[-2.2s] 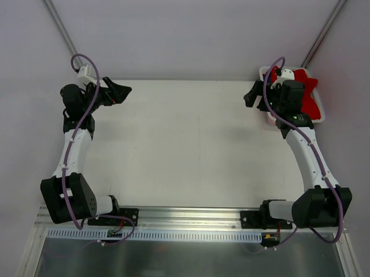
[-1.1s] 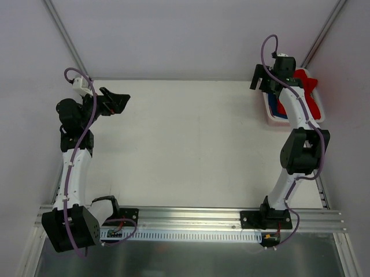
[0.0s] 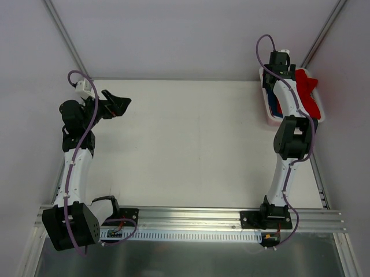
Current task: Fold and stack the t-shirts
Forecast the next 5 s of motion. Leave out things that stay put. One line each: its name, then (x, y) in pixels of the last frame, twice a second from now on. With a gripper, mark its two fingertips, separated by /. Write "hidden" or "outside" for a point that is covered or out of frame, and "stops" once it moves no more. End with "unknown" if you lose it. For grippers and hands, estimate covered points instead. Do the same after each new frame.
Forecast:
red t-shirt: (297, 94) (297, 94) (297, 94) (297, 94) (297, 94) (297, 94) (297, 94) (297, 94) (276, 91) (246, 87) (220, 86)
robot's left gripper: (114, 100)/(129, 98) (115, 100)/(129, 98) (117, 101)/(131, 99) (121, 102)/(135, 100) (121, 102)/(136, 101) (121, 102)/(137, 101) (121, 102)/(137, 101) (123, 103)/(138, 102) (124, 103)/(140, 103) (126, 104)/(141, 104) (127, 105)/(143, 104)
robot's right gripper: (272, 85)/(288, 86) (267, 71)/(280, 72) (268, 81)/(279, 83) (268, 76)/(279, 78) (272, 72)/(281, 73) (274, 74)/(282, 76) (272, 81)/(280, 83) (275, 83)/(275, 83) (272, 75)/(272, 75) (256, 44)/(256, 44) (257, 40)/(257, 40)

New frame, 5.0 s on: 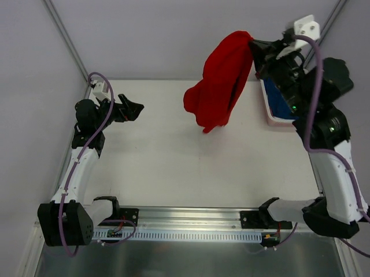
red t-shirt: (220, 84) (225, 113) (197, 122) (171, 128) (180, 139) (186, 134) (197, 131) stops
robot's left gripper: (127, 105)/(143, 104) (128, 105)/(144, 105) (128, 105)/(144, 105) (127, 104)/(143, 104) (127, 104)/(143, 104) (127, 104)/(143, 104) (128, 105)/(144, 105) (139, 113)/(154, 113) (148, 147)/(159, 146) (151, 162)/(160, 160) (151, 168)/(159, 166)
robot's right gripper: (252, 40)/(252, 40) (268, 48)/(268, 48) (186, 89)/(186, 89) (184, 83)/(184, 83) (181, 92)/(181, 92) (190, 77)/(190, 77) (208, 74)/(210, 74) (210, 90)/(221, 88) (215, 98)/(226, 97) stops

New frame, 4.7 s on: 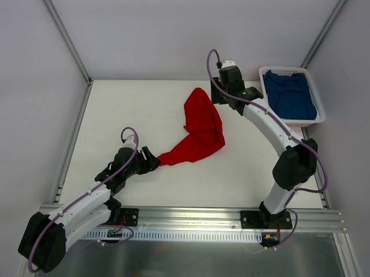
robot's left gripper: (151, 163)/(160, 161) (152, 168)/(160, 166) (155, 166)/(160, 165) (156, 164)/(162, 162) (158, 162)/(160, 162) (160, 158)/(160, 158) stops
robot's right gripper: (214, 97)/(224, 96) (214, 97)/(224, 96) (215, 99)/(224, 98) (213, 101)/(221, 100) (211, 103)/(218, 102) (208, 112)/(215, 110) (191, 131)/(198, 128) (184, 130)/(192, 125) (190, 130)/(195, 123) (192, 131)/(194, 127) (193, 128)/(193, 128)

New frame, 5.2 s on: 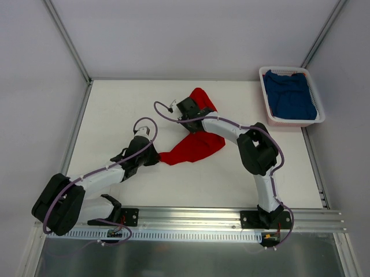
red t-shirt: (197, 132) (187, 131) (186, 129) (188, 138) (187, 139) (183, 131) (183, 137) (188, 144) (196, 147) (199, 148) (199, 149)
robot's left gripper: (159, 156)/(160, 156) (155, 123)/(156, 123) (119, 117)/(120, 117) (74, 123)/(74, 123) (78, 122)/(79, 121) (53, 125)/(54, 125) (46, 125)/(46, 124) (106, 118)/(108, 117) (126, 130)/(142, 127) (152, 146)/(162, 145) (174, 155)/(180, 155)
robot's right gripper: (194, 127)/(194, 127) (203, 91)/(203, 91) (263, 77)/(263, 77) (298, 93)/(298, 93) (296, 95)/(296, 95) (304, 90)/(304, 90) (297, 85)/(297, 85) (265, 88)/(265, 88) (246, 91)/(246, 91) (234, 97)/(234, 97) (233, 98)/(233, 98)

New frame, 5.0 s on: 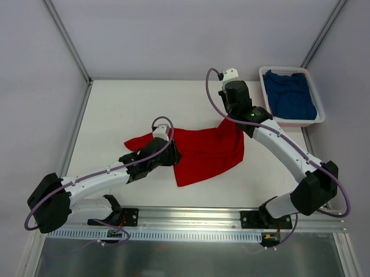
red t-shirt: (199, 149) (199, 149) (199, 149) (199, 149) (199, 149) (199, 149) (201, 149) (205, 147) (206, 139) (204, 131) (184, 133)
robot's left gripper: (174, 155)/(180, 155) (180, 156)/(187, 156) (183, 158)/(189, 158) (182, 157)/(189, 157) (181, 154)/(187, 154) (185, 150)/(189, 150) (187, 149)/(188, 149) (187, 133)/(188, 133) (145, 101)/(145, 101) (75, 113)/(75, 113) (55, 111)/(56, 111)
robot's right gripper: (233, 98)/(233, 98) (233, 98)/(233, 98) (233, 98)/(233, 98) (234, 97)/(234, 97) (234, 97)/(234, 97) (234, 99)/(234, 99) (234, 100)/(234, 100) (236, 98)/(236, 98) (267, 85)/(267, 85) (309, 88)/(309, 88) (309, 85)/(309, 85)

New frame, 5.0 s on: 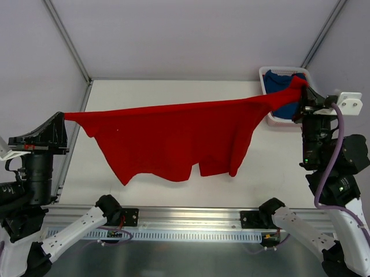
red t-shirt: (184, 134) (184, 126) (182, 146) (190, 127) (197, 87) (196, 62) (201, 109) (190, 142) (185, 154) stops
robot's left gripper: (57, 111)/(57, 111) (12, 107)/(13, 107) (25, 97)/(25, 97) (110, 56)/(110, 56) (116, 30)/(116, 30) outside (119, 104)/(120, 104) (123, 145)/(127, 144) (120, 154)/(134, 147) (124, 140)/(137, 130) (120, 119)/(135, 110)
robot's right gripper: (308, 85)/(308, 85) (338, 76)/(338, 76) (336, 68)/(336, 68) (272, 52)/(272, 52) (284, 30)/(284, 30) (279, 26)/(279, 26) (261, 97)/(261, 97) (244, 148)/(246, 148) (236, 149)/(252, 149) (217, 137)/(234, 135) (215, 128)/(231, 127)

